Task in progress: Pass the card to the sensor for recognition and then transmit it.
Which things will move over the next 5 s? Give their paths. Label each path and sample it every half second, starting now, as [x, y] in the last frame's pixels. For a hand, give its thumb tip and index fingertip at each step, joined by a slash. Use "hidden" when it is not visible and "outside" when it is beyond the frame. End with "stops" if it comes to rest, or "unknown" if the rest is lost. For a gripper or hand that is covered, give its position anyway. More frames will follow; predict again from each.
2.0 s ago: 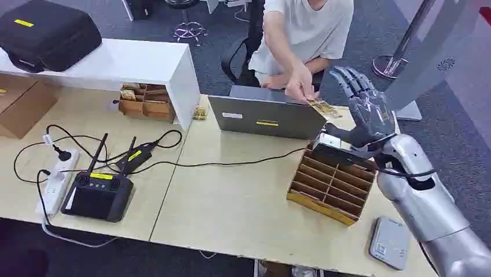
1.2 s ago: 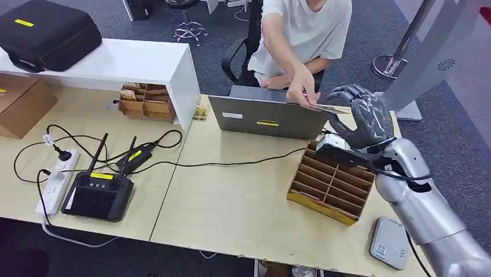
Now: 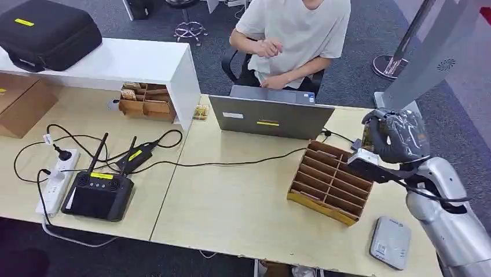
yellow printed card: [368, 136] [417, 168] [465, 200] [436, 219] [386, 228] [365, 231] [361, 233] [362, 229] [377, 208] [407, 173] [402, 128]
right robot hand: [373, 122]/[363, 121] [422, 157]/[413, 156] [471, 191]/[463, 191] [440, 210]/[429, 210] [388, 220]/[380, 219] [368, 224]/[360, 223] [363, 226]/[355, 225] [364, 221]/[356, 220] [380, 199]/[372, 198] [413, 163]/[404, 164] [405, 120]/[396, 115]
human hand on the left: [279, 46]/[281, 51] [264, 66]/[262, 70] [249, 86]/[244, 90] stops
human hand on the right: [265, 81]/[262, 86] [273, 82]/[270, 87] [280, 83]/[278, 89] [288, 85]/[287, 91] [290, 86]/[290, 92] [291, 86]/[292, 92] [292, 86]/[292, 92] [292, 86]/[292, 92] [291, 86]/[291, 92] [289, 86]/[289, 91] [319, 73]/[307, 81]

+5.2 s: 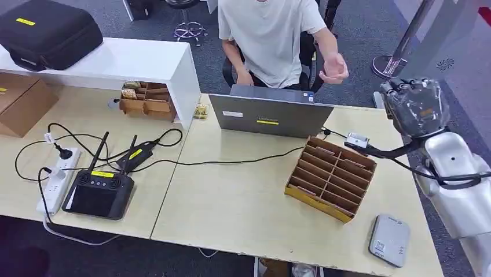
yellow printed card: [390, 107] hidden hidden hidden hidden [203, 106] [202, 108] [203, 109] [203, 109] [203, 109] hidden
right robot hand: [391, 101]/[383, 92] [359, 74]/[352, 64] [344, 70]/[335, 55] [338, 80]/[326, 47] [342, 116]/[339, 78] [347, 153]/[351, 109] [330, 171]/[330, 129] [318, 184]/[310, 142] [318, 192]/[304, 149] [332, 188]/[311, 144] [351, 194]/[326, 149]
human hand on the left: [251, 85]/[247, 90] [252, 85]/[249, 89] [252, 85]/[249, 89] [252, 85]/[248, 89] [252, 84]/[248, 88] [251, 83]/[248, 88] [251, 83]/[248, 88] [251, 83]/[248, 87] [251, 83]/[248, 88] [226, 94]/[219, 98] [209, 101]/[202, 104]
human hand on the right: [340, 64]/[320, 74] [355, 77]/[360, 103] [342, 76]/[348, 99] [328, 78]/[330, 99] [270, 88]/[269, 102] [212, 97]/[207, 105] [211, 94]/[205, 103] [229, 88]/[224, 96] [265, 85]/[264, 91] [279, 83]/[280, 88] [275, 83]/[274, 88]

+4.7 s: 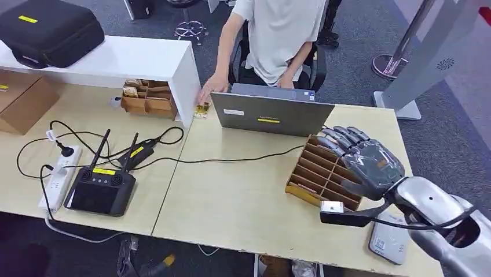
yellow printed card: [203, 109] hidden hidden [255, 79] [255, 76] [256, 78] [255, 77] [253, 74] [253, 75] [254, 76] [255, 71]
yellow printed card: [202, 111] hidden hidden hidden [254, 79] [255, 80] [254, 80] [253, 79] [253, 79] [254, 78] [255, 73]
right robot hand: [342, 184]/[318, 138] [356, 201]/[332, 156] [357, 233]/[336, 190] [331, 245]/[328, 205] [305, 240]/[310, 202] [315, 216]/[318, 177] [326, 198]/[329, 159] [329, 198]/[332, 160] [333, 206]/[335, 168] [336, 214]/[338, 175] [339, 215]/[341, 176]
human hand on the left: [209, 100]/[200, 104] [210, 102]/[203, 105] [213, 93]/[208, 99] [248, 79]/[244, 86] [257, 74]/[251, 80] [257, 75]/[252, 81] [256, 73]/[251, 80] [253, 67]/[247, 74] stops
human hand on the right: [278, 83]/[279, 88] [273, 83]/[271, 88] [267, 82]/[264, 87] [261, 78]/[257, 84] [259, 77]/[254, 83] [258, 77]/[255, 83] [258, 77]/[255, 83] [257, 76]/[252, 83] [257, 75]/[251, 82] [256, 74]/[250, 82] [257, 69]/[249, 77]

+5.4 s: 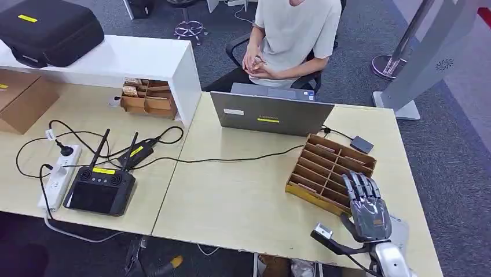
yellow printed card: [256, 66] [259, 74] [252, 83] [232, 93] [211, 103] [203, 106] stops
yellow printed card: [256, 67] [259, 75] [252, 84] [232, 94] [211, 103] [203, 107] stops
pale printed card: hidden hidden [347, 206] [347, 206] [347, 206] [348, 205] [349, 202] [346, 194] [344, 172] [342, 146] [325, 91]
right robot hand: [341, 215]/[344, 175] [345, 214]/[349, 174] [348, 213]/[353, 176] [350, 213]/[354, 183] [352, 212]/[356, 190] [355, 209]/[356, 196] [356, 205]/[354, 199] [355, 195]/[353, 189] [354, 173]/[352, 165] [352, 148]/[350, 140] [336, 93]/[332, 84]
human hand on the left: [255, 63]/[250, 71] [258, 72]/[254, 79] [255, 78]/[251, 83] [243, 78]/[237, 83] [231, 79]/[223, 83] [227, 83]/[218, 85] [229, 87]/[220, 88] [236, 87]/[229, 89] [257, 85]/[252, 88] [261, 84]/[256, 88] [266, 76]/[264, 84]
human hand on the right: [259, 64]/[249, 73] [261, 72]/[258, 80] [265, 78]/[266, 85] [270, 79]/[270, 86] [276, 81]/[274, 87] [281, 78]/[279, 86] [285, 75]/[283, 84] [285, 72]/[285, 80] [289, 68]/[294, 77] [294, 66]/[298, 76] [293, 66]/[296, 77]

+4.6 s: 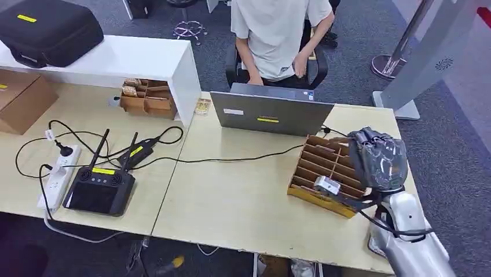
yellow printed card: [203, 106] [203, 106] [206, 105] [209, 104] [212, 103] [212, 103] hidden hidden hidden hidden hidden
yellow printed card: [203, 107] [203, 107] [206, 106] [209, 104] [212, 103] [212, 103] hidden hidden hidden hidden hidden
pale printed card: [341, 141] [321, 79] [290, 77] [260, 75] [227, 77] [210, 105] hidden hidden hidden hidden hidden
right robot hand: [352, 142]/[349, 135] [331, 80]/[328, 71] [327, 72]/[323, 54] [323, 64]/[317, 37] [321, 60]/[315, 26] [365, 66]/[362, 36] [390, 76]/[391, 48] [392, 83]/[393, 55] [405, 103]/[409, 76] [450, 156]/[461, 132] [477, 176]/[489, 157]
human hand on the left: [261, 84]/[256, 88] [268, 73]/[265, 83] [257, 71]/[253, 79] [245, 69]/[241, 75] [229, 70]/[224, 77] [215, 100]/[208, 104] [212, 105]/[203, 110] stops
human hand on the right: [295, 66]/[298, 77] [293, 67]/[295, 77] [292, 70]/[293, 79] [290, 73]/[290, 82] [288, 75]/[288, 84] [281, 76]/[279, 83] stops

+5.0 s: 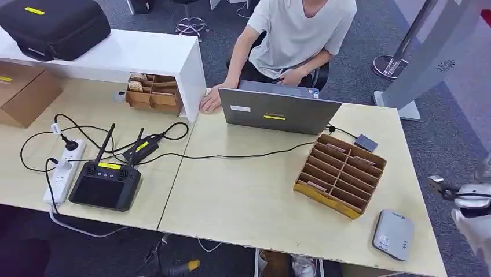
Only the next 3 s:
human hand on the left: [211, 105]/[202, 109] [211, 105]/[202, 109] [210, 105]/[201, 109] [210, 105]/[200, 109] [210, 102]/[201, 106] [238, 92]/[232, 98] [266, 83]/[263, 91]
human hand on the right: [280, 76]/[278, 83] [280, 76]/[278, 83] [280, 76]/[278, 83] [279, 76]/[277, 83] [277, 76]/[273, 82] [273, 76]/[270, 82] [269, 77]/[268, 83]

